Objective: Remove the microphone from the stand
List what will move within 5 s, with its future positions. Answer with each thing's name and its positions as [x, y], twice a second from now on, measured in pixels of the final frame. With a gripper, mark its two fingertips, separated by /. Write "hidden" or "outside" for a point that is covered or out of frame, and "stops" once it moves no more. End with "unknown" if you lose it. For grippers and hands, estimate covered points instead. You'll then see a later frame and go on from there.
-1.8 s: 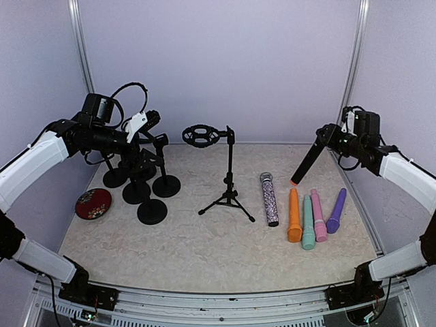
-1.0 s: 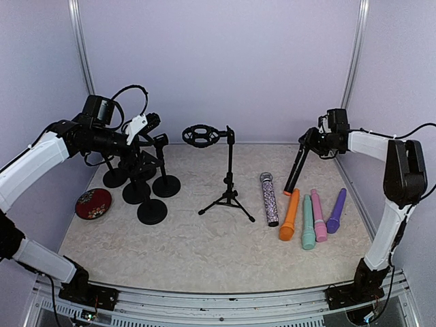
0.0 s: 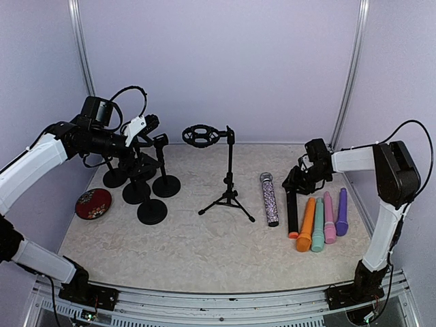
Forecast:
black microphone with orange end: [292, 207] [286, 210] stops
black tripod stand with ring mount: [222, 170] [222, 170] [222, 170] [222, 170] [219, 171] [214, 174] [211, 175] [208, 176] [208, 175] [213, 172] [225, 166]
robot's left gripper: [153, 145]/[160, 165] [153, 145]/[160, 166] [159, 141]/[166, 161] [174, 131]/[183, 147] [188, 134]/[196, 151] [187, 144]/[191, 165] [170, 140]/[175, 160] [170, 142]/[174, 162] stops
robot's right gripper: [284, 185]/[292, 190] [280, 180]/[295, 187] [248, 157]/[266, 157] [236, 171]/[250, 170] [227, 164]/[241, 163] [221, 159]/[237, 159] [233, 172]/[249, 177] [203, 186]/[218, 189] [209, 186]/[217, 187] [220, 179]/[224, 178] [228, 172]/[232, 171]

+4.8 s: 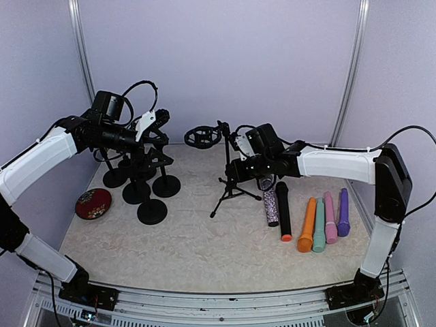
robot's left gripper: [168, 141]/[172, 162] [167, 141]/[171, 162] [167, 141]/[171, 162] [163, 150]/[167, 171] [156, 186]/[159, 207] [141, 201]/[146, 222] [136, 201]/[143, 222] [128, 199]/[138, 218] [125, 199]/[137, 219] [124, 198]/[135, 218] [122, 199]/[133, 220]
robot's right gripper: [228, 174]/[231, 173] [228, 178]/[244, 174] [234, 175]/[244, 181] [233, 176]/[239, 183] [232, 173]/[235, 178] [233, 175]/[236, 177] [232, 176]/[236, 176] [234, 177]/[238, 177] [239, 169]/[249, 174] [234, 173]/[240, 179] [232, 173]/[236, 177]

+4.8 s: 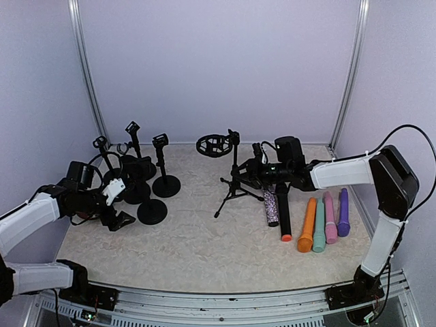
robot's right gripper: [232, 173]/[237, 178] [233, 174]/[235, 176] [231, 175]/[234, 176] [230, 180]/[234, 180] [239, 179]/[249, 185] [230, 167]/[235, 173] [231, 169]/[233, 172] [232, 169]/[235, 171] [233, 171]/[237, 171] [227, 167]/[245, 163] [251, 165]/[267, 167]

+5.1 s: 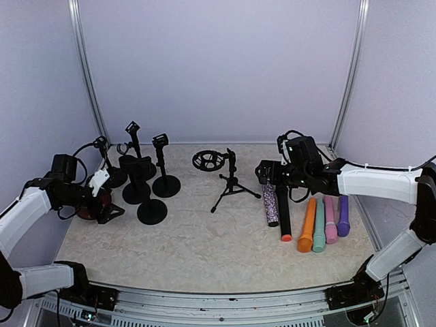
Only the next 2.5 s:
robot's left gripper: [111, 192]/[123, 211] [93, 187]/[110, 196] [99, 182]/[120, 185] [98, 175]/[119, 176] stops
robot's right gripper: [257, 170]/[281, 172] [301, 169]/[328, 172] [323, 176]/[351, 178] [337, 179]/[362, 184] [330, 178]/[355, 179] [326, 178]/[350, 177]

